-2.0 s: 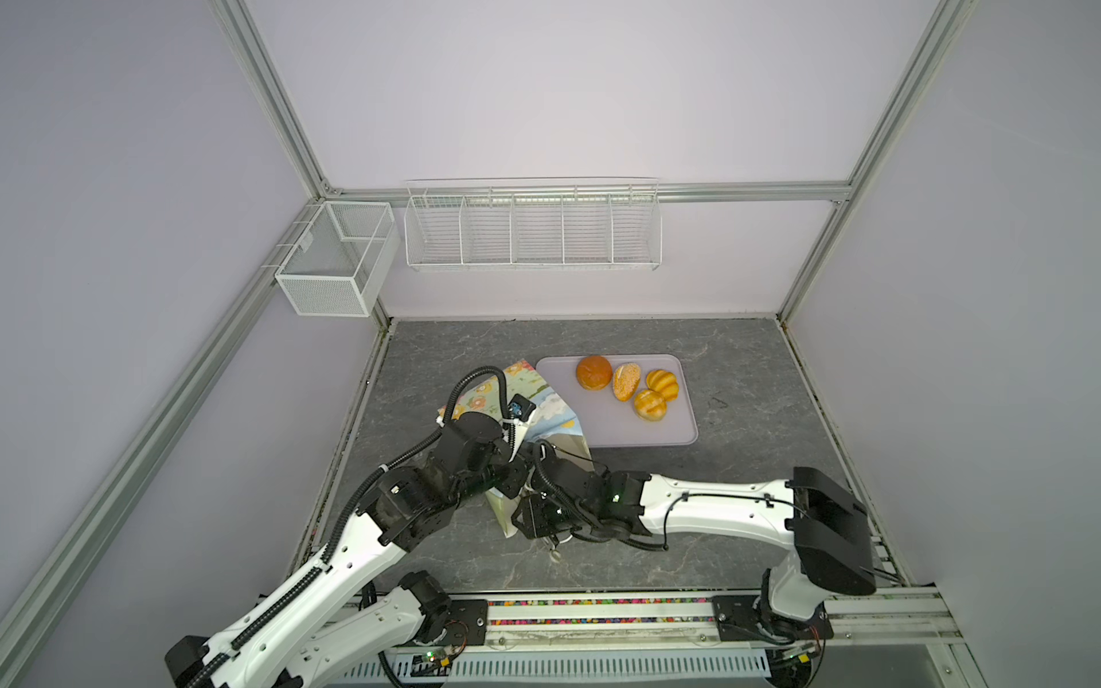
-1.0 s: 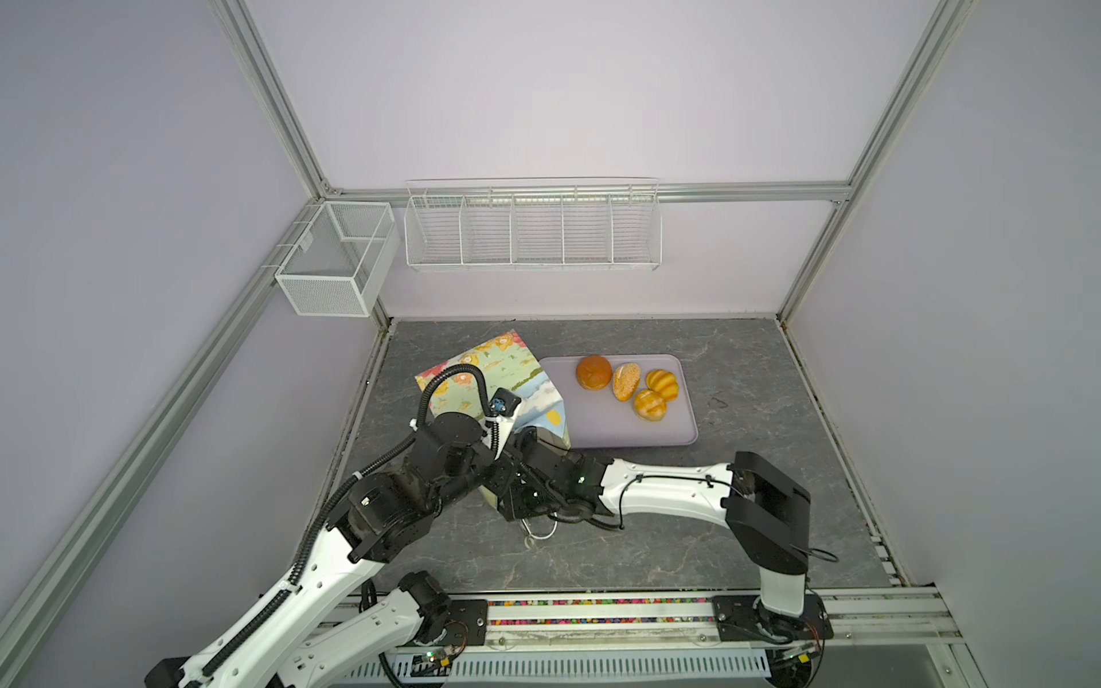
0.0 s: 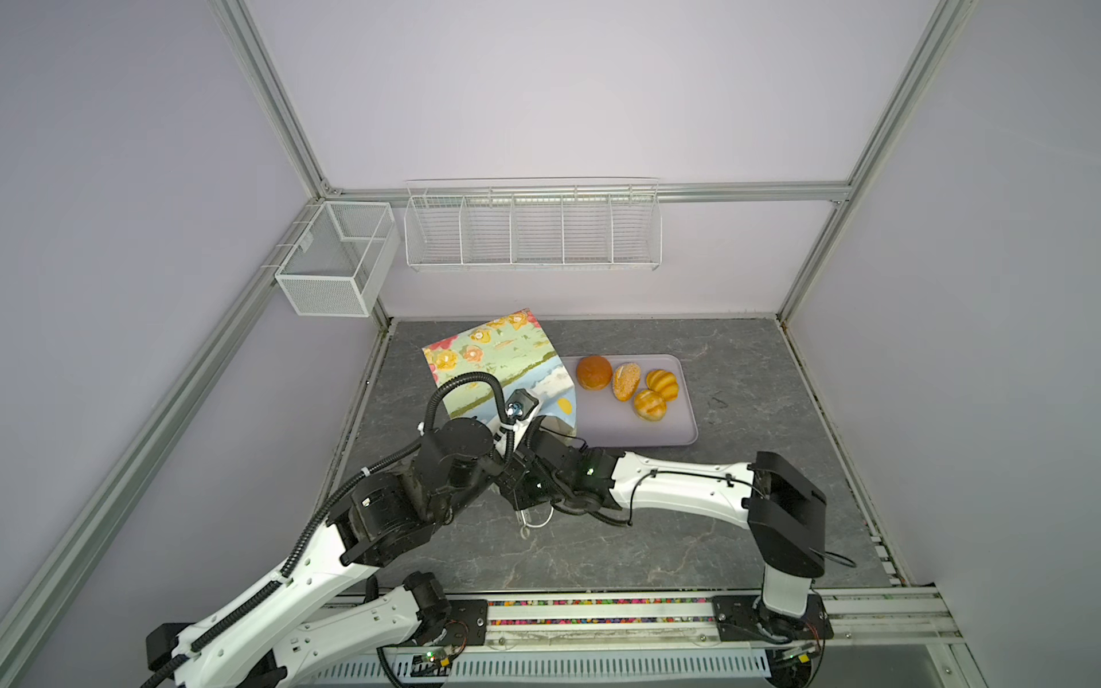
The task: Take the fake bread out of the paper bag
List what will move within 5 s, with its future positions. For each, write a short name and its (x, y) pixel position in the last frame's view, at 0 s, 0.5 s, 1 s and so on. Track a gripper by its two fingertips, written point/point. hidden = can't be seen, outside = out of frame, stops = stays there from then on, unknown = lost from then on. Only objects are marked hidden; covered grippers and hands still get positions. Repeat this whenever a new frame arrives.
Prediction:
floral paper bag: (502, 390) (502, 407) (508, 434) (493, 458) (494, 458) (492, 456) (489, 451) (489, 443) stops
small striped bread roll: hidden hidden hidden hidden hidden hidden (536, 456) (561, 445) (596, 423) (616, 411) (620, 409)
white-tipped tongs: (513, 466) (522, 484) (533, 504) (527, 520) (536, 528) (552, 527) (573, 521) (595, 504) (626, 478) (642, 460) (646, 454)
left gripper: (533, 415)/(538, 420) (524, 426)/(529, 431) (527, 426)/(532, 431) (514, 436)/(519, 441) (516, 435)/(521, 440) (517, 431)/(522, 436) (521, 419)/(526, 424) (521, 405)/(526, 410) (510, 396)/(515, 401) (500, 390)/(506, 396) (499, 391)/(504, 396)
right gripper: (504, 466)/(521, 461) (513, 483)/(531, 477) (524, 502)/(540, 497) (518, 520)/(532, 513) (527, 528)/(541, 521) (543, 527)/(557, 520) (565, 521)/(579, 514) (587, 505)/(601, 498) (618, 478)/(633, 472) (633, 458)/(649, 453) (637, 452)/(654, 447)

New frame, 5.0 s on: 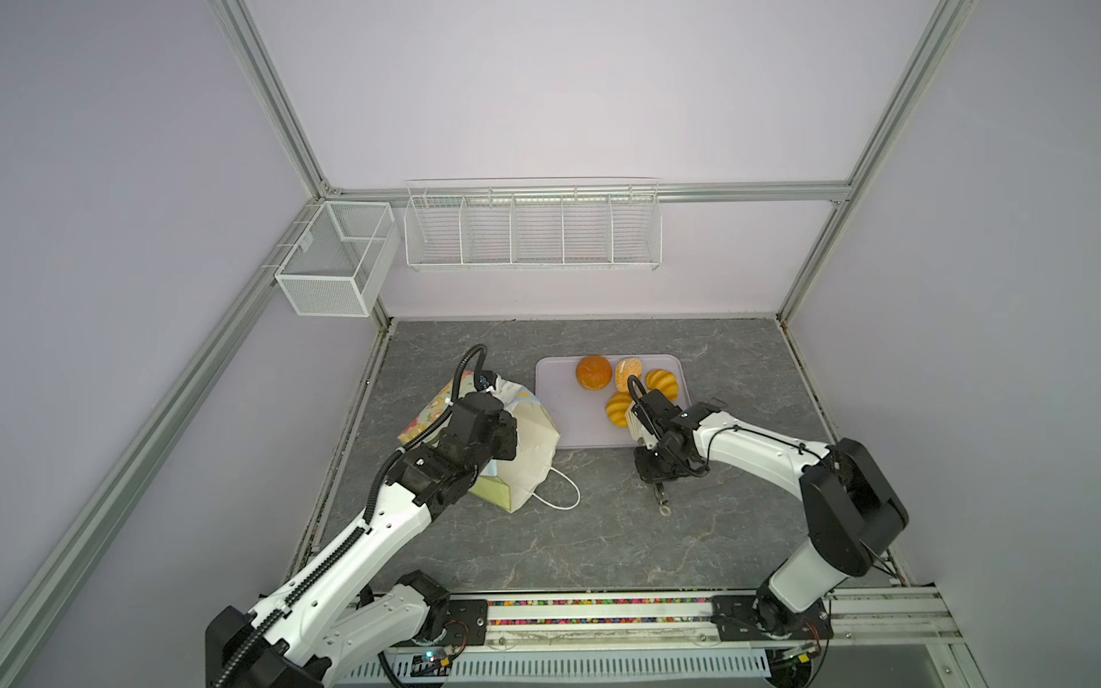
floral paper bag: (482, 442) (480, 444) (478, 447) (479, 449) (483, 449) (490, 452) (488, 445) (484, 411) (477, 371) (480, 376) (467, 371)
white-tipped tongs: (645, 454) (652, 454) (659, 447) (630, 477) (606, 506) (590, 523) (547, 513) (523, 491) (524, 462) (522, 461) (511, 453)
left gripper: (499, 390)/(504, 396) (497, 392)/(502, 397) (495, 392)/(501, 397) (498, 398)/(503, 403) (500, 405)/(505, 410) (502, 416)/(507, 421) (499, 424)/(504, 429) (496, 422)/(501, 427) stops
right gripper: (636, 452)/(654, 447) (642, 452)/(661, 447) (650, 449)/(667, 442) (620, 479)/(637, 472) (596, 508)/(613, 501) (581, 526)/(599, 518) (539, 515)/(556, 507) (515, 493)/(532, 485) (516, 466)/(533, 459) (514, 464)/(531, 457) (503, 456)/(520, 448)

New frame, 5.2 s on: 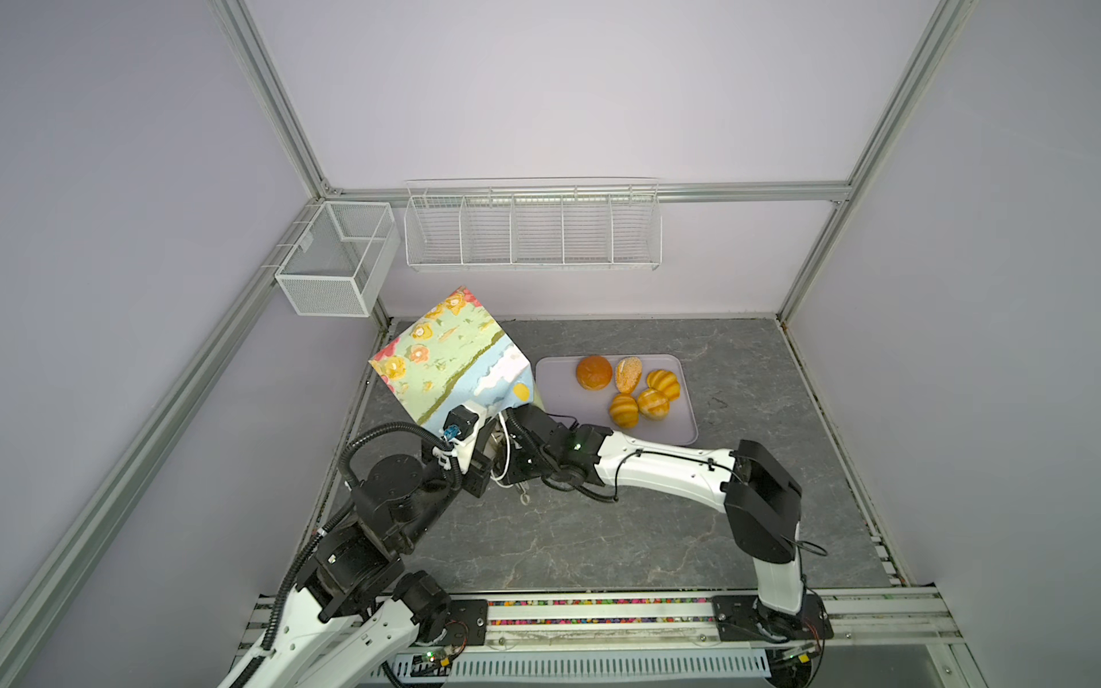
floral paper bag: (456, 366) (489, 385) (490, 440) (489, 447) (488, 454) (487, 460) (487, 464) (485, 459) (485, 456) stops
white-tipped tongs: (504, 447) (523, 464) (520, 502) (518, 503) (516, 503) (512, 502) (501, 494) (492, 491) (490, 490) (504, 492) (542, 501)
left gripper: (489, 415)/(494, 420) (506, 409)/(511, 415) (502, 425)/(507, 430) (502, 428)/(507, 433) (502, 431)/(507, 436) (503, 433)/(508, 438) (504, 432)/(509, 437) (499, 430)/(504, 435) (497, 428)/(502, 433) stops
right gripper: (495, 451)/(513, 442) (514, 464)/(532, 458) (511, 502)/(528, 495) (510, 505)/(526, 495) (508, 507)/(523, 495) (505, 507)/(519, 494) (494, 499)/(507, 485) (486, 497)/(499, 484) (485, 495)/(496, 483) (497, 497)/(508, 485) (531, 502)/(542, 490)

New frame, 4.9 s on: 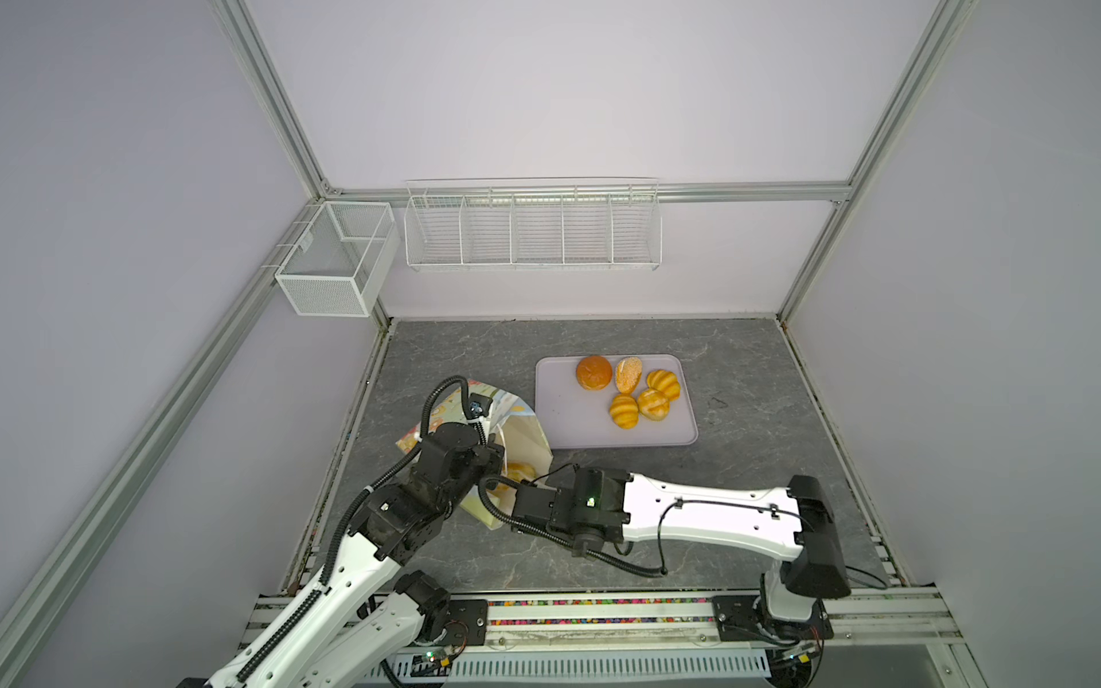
floral paper bag: (480, 451) (482, 452) (472, 442) (468, 443) (478, 451) (480, 452) (481, 451) (482, 452) (486, 448) (484, 444) (488, 407)
long ridged bread loaf: (504, 470) (523, 463) (550, 437) (583, 399) stops
white-tipped tongs: (537, 501) (563, 501) (598, 485) (636, 455) (612, 443) (608, 440) (627, 434) (609, 438) (607, 462) (555, 488) (534, 478)
left gripper: (492, 421)/(497, 427) (492, 420)/(497, 425) (486, 402)/(491, 408) (480, 396)/(485, 401) (476, 411)/(481, 416) (477, 416)/(482, 421) (477, 416)/(482, 421) (478, 416)/(483, 421) (486, 416)/(492, 421) (487, 412)/(492, 417) (496, 400)/(501, 405)
right gripper: (526, 502)/(537, 490) (550, 501)/(561, 488) (589, 486)/(601, 476) (627, 457)/(641, 448) (607, 448)/(621, 439) (604, 445)/(619, 436) (621, 438)/(639, 430) (601, 441)/(621, 432) (599, 468)/(620, 458) (548, 496)/(567, 485) (525, 485)/(545, 478)

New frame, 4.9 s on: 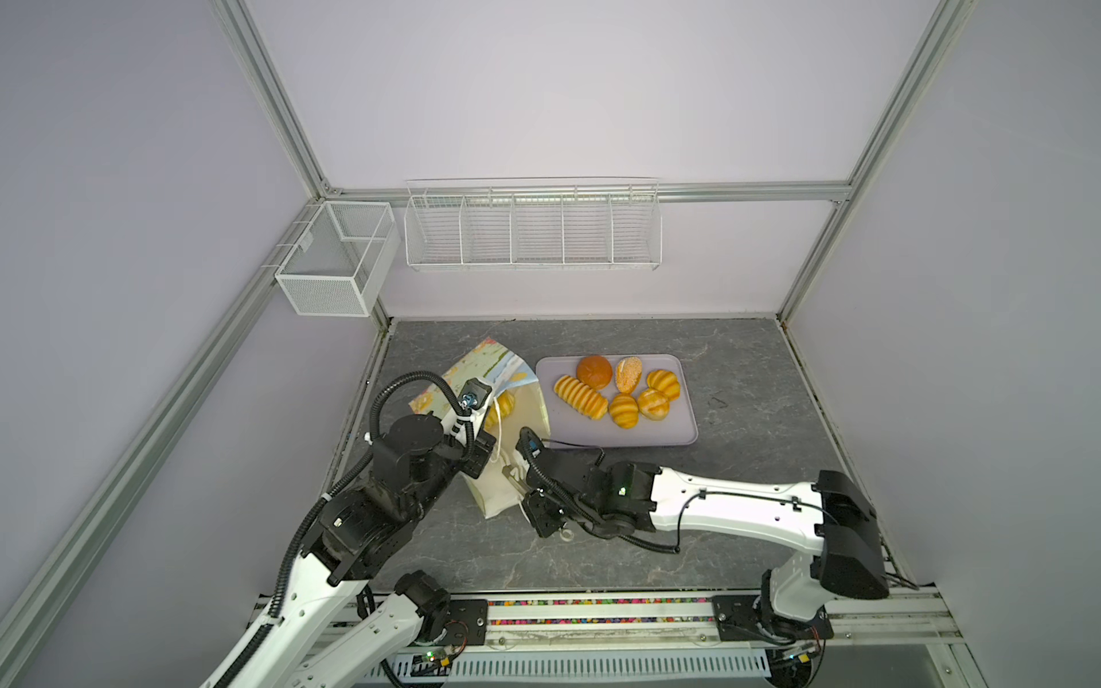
floral paper bag: (485, 420) (499, 356) (489, 350) (486, 348) (473, 349) (457, 344) (457, 342) (471, 362) (485, 399) (482, 425) (477, 440)
white-tipped tongs: (533, 487) (537, 444) (533, 436) (530, 433) (531, 427) (531, 418) (530, 412) (537, 427) (540, 450) (545, 463) (557, 473)
left gripper: (489, 401)/(494, 406) (526, 397)/(532, 402) (514, 391)/(519, 396) (509, 388)/(514, 393) (504, 393)/(509, 398) (496, 397)/(502, 402) (497, 395)/(502, 400) (505, 399)/(510, 404) (497, 398)/(503, 403) (502, 404)/(507, 409) (518, 402)/(523, 408)
right gripper: (525, 494)/(544, 485) (528, 452)/(549, 449) (524, 445)/(545, 443) (521, 442)/(542, 440) (523, 435)/(542, 434) (523, 427)/(542, 427) (521, 422)/(540, 422) (529, 435)/(546, 435) (532, 459)/(549, 457) (538, 471)/(554, 466) (550, 480)/(566, 473)

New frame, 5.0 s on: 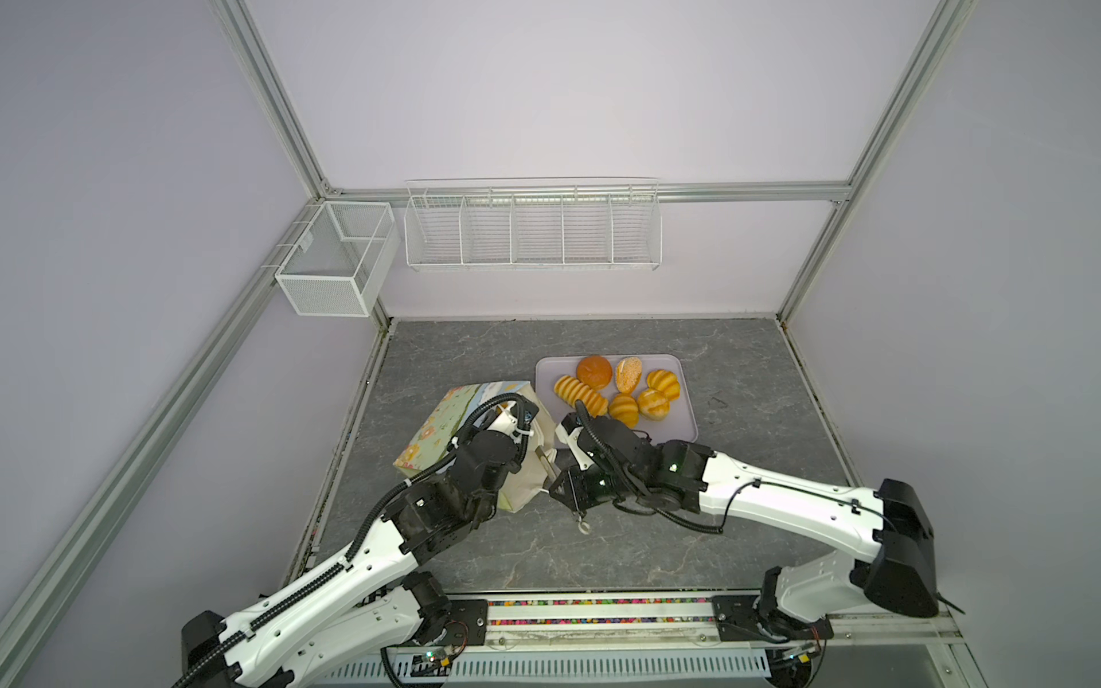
floral paper bag: (477, 440) (471, 439) (467, 440) (462, 433) (459, 430) (467, 432) (473, 438) (475, 442) (480, 437) (475, 401) (480, 372)
thick ridged bread loaf: hidden (528, 468) (532, 463) (546, 435) (565, 399) (565, 395) (555, 402) stops
white-tipped tongs: (557, 473) (573, 486) (582, 489) (591, 468) (606, 436) (603, 426) (591, 423) (588, 416) (604, 406) (618, 377) (628, 385)
left gripper: (518, 402)/(523, 408) (530, 407)/(535, 412) (535, 409)/(540, 415) (528, 391)/(533, 396) (526, 380)/(531, 385) (514, 376)/(519, 381) (497, 377)/(502, 382) (489, 378)/(494, 384) (485, 368)/(490, 373) (468, 334)/(473, 339) (459, 311)/(465, 316)
right gripper: (550, 480)/(566, 473) (567, 492)/(581, 485) (577, 495)/(591, 488) (587, 474)/(601, 467) (602, 443)/(616, 436) (599, 430)/(612, 423) (585, 426)/(600, 418) (581, 418)/(599, 409) (595, 408)/(614, 399) (609, 382)/(628, 373) (621, 392)/(640, 384)

